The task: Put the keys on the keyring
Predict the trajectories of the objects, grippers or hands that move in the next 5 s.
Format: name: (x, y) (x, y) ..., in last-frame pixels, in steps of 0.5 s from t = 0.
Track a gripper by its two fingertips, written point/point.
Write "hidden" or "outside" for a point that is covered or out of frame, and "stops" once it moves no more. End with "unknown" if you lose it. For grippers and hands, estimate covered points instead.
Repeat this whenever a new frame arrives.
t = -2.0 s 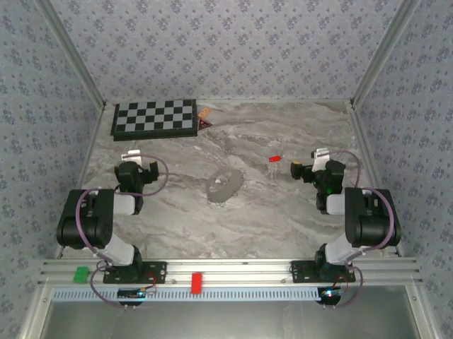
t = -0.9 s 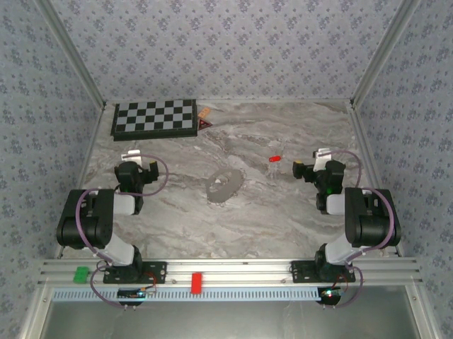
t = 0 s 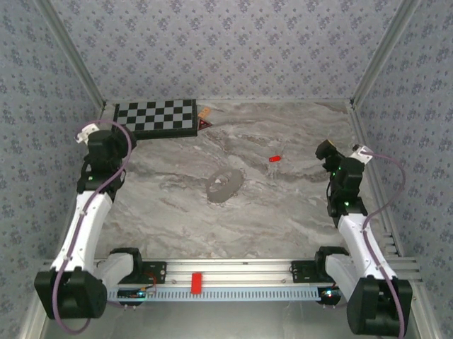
oval metal plate with keyrings: (225, 185) (225, 185) (225, 185) (225, 185) (225, 185) (225, 185) (225, 185) (225, 185) (223, 188) (221, 192) (220, 194)
robot's left gripper: (99, 151)/(121, 133) (131, 175)/(153, 162) (152, 182)/(175, 174) (186, 172)/(209, 171) (219, 171)/(233, 173) (234, 178)/(240, 180) (239, 173)/(245, 174) (239, 172)/(245, 173) (244, 176)/(249, 177) (244, 183)/(249, 185) (238, 184)/(246, 186)
robot's right gripper: (329, 142)/(348, 158) (306, 143)/(324, 156) (270, 148)/(291, 154) (262, 164)/(283, 168) (270, 168)/(292, 172) stops

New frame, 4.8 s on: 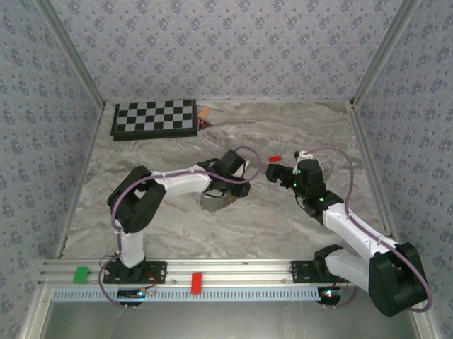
oval metal plate with keyrings: (219, 194) (220, 194) (220, 194) (220, 193) (221, 188) (221, 180) (217, 174) (223, 167) (223, 172) (221, 173) (219, 175)
robot's left gripper: (239, 188)/(246, 190) (239, 179)/(247, 181) (237, 182)/(243, 183) (239, 183)/(240, 183) (234, 172)/(234, 172) (222, 161)/(222, 161) (216, 160)/(216, 160) (215, 155)/(215, 155) (218, 157)/(218, 157) stops
robot's right gripper: (271, 167)/(293, 171) (271, 167)/(293, 171) (271, 167)/(293, 171) (271, 167)/(293, 171) (271, 168)/(293, 171) (263, 167)/(283, 166) (244, 154)/(254, 149) (231, 153)/(235, 148) (223, 153)/(224, 151) (221, 156)/(222, 153) (221, 157)/(222, 155)

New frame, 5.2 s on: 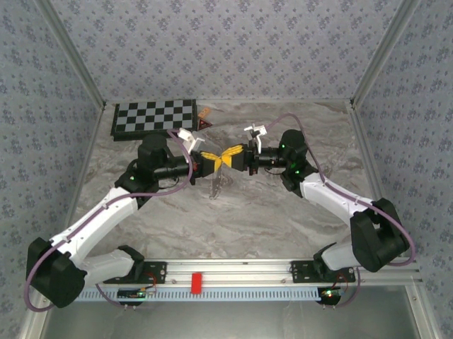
oval metal plate with keyrings: (218, 175) (219, 175) (229, 170) (229, 165) (229, 165) (225, 165) (227, 165) (223, 165) (218, 164) (214, 163) (213, 162)
robot's left gripper: (220, 160)/(220, 160) (218, 157)/(222, 162) (210, 148)/(216, 154) (213, 145)/(217, 149) (216, 145)/(220, 147) (214, 144)/(218, 147) (220, 146)/(223, 149) (222, 146)/(222, 146) (219, 147)/(219, 147) (211, 144)/(211, 144) (209, 145)/(209, 145)
robot's right gripper: (222, 158)/(222, 156) (223, 158)/(223, 158) (230, 150)/(230, 150) (228, 143)/(228, 143) (228, 143)/(228, 143) (228, 142)/(228, 142) (227, 143)/(227, 143) (227, 143)/(227, 143) (245, 142)/(247, 139) (246, 144)/(248, 141) (242, 148)/(245, 145)

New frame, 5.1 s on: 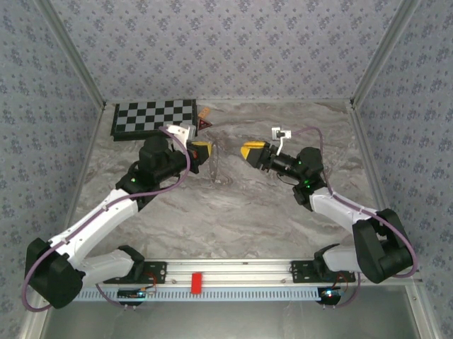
oval metal plate with keyrings: (214, 162) (207, 160) (211, 155) (213, 155) (216, 157) (212, 151) (214, 164) (216, 170) (220, 177) (219, 176) (217, 170)
robot's left gripper: (209, 145)/(209, 145) (205, 146)/(205, 146) (205, 142)/(205, 142) (208, 136)/(208, 136) (210, 135)/(210, 135) (209, 139)/(209, 139) (211, 146)/(211, 146) (211, 153)/(211, 153) (213, 158)/(213, 158) (214, 159)/(214, 159) (212, 156)/(214, 158)
robot's right gripper: (242, 149)/(244, 146) (239, 151)/(242, 148) (239, 152)/(242, 149) (239, 152)/(242, 148) (240, 152)/(243, 148) (239, 154)/(243, 150) (229, 153)/(234, 147) (225, 156)/(228, 148) (221, 160)/(222, 154) (217, 161)/(217, 158) (216, 159)/(216, 159)

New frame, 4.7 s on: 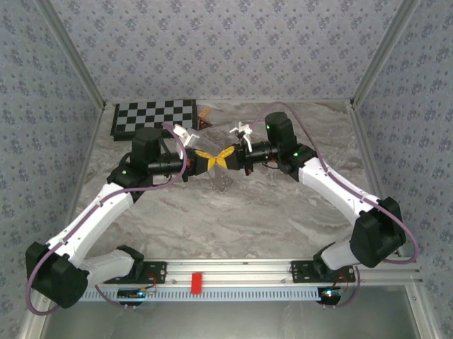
oval metal plate with keyrings: (219, 174) (216, 168) (220, 159) (223, 156) (222, 157) (220, 157) (222, 158) (222, 163) (219, 170) (225, 173) (225, 171)
robot's left gripper: (214, 160)/(214, 160) (209, 148)/(211, 150) (203, 137)/(205, 139) (208, 131)/(210, 133) (212, 132)/(214, 134) (215, 136)/(216, 136) (217, 139)/(217, 139) (214, 145)/(214, 145) (218, 154)/(218, 154) stops
robot's right gripper: (217, 161)/(217, 161) (218, 154)/(218, 154) (222, 133)/(222, 133) (219, 135)/(219, 135) (218, 136)/(218, 136) (219, 136)/(219, 136) (226, 139)/(227, 137) (238, 147)/(242, 142) (227, 151)/(229, 145) (222, 156)/(223, 152) (223, 154)/(223, 154)

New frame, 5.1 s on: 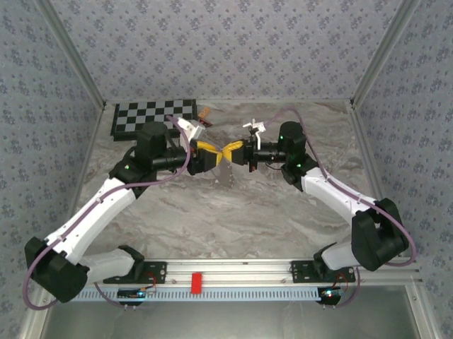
oval metal plate with keyrings: (224, 170) (223, 157) (231, 155) (233, 158) (232, 159) (232, 159) (231, 160) stops
robot's left gripper: (215, 149)/(221, 155) (205, 141)/(212, 146) (208, 139)/(214, 143) (210, 139)/(216, 142) (216, 138)/(221, 141) (221, 137)/(225, 139) (224, 139)/(226, 141) stops
robot's right gripper: (223, 152)/(223, 152) (229, 135)/(229, 135) (232, 135)/(232, 135) (233, 136)/(233, 136) (231, 139)/(231, 139) (230, 140)/(230, 140) (229, 140)/(229, 140) (228, 140)/(228, 140) (228, 139)/(228, 139) (237, 139)/(241, 134) (231, 142)/(236, 138)

